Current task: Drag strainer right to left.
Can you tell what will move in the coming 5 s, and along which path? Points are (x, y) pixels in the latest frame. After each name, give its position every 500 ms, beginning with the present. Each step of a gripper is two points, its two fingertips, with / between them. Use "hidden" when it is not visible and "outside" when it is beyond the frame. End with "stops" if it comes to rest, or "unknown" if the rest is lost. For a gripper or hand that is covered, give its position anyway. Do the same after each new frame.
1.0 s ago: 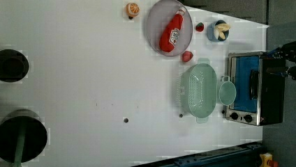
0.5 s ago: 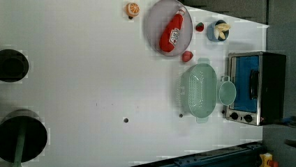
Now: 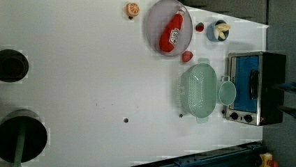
green oval strainer: (198, 90) (198, 90) (197, 90) (196, 89) (193, 89) (184, 88) (172, 89) (162, 89) (152, 86) (137, 87) (122, 88)
black robot gripper: (271, 87)/(277, 107) (213, 84)/(219, 103) (204, 83)/(207, 102) (194, 81)/(196, 100) (185, 79)/(184, 99) (175, 80)/(175, 100) (161, 81)/(162, 103) (150, 79)/(150, 102) (139, 75)/(139, 98) (121, 76)/(122, 100) (104, 77)/(105, 102)

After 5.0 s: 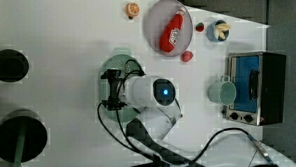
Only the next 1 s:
black robot gripper: (102, 77)/(103, 102) (109, 83)/(112, 107) (151, 77)/(160, 103)

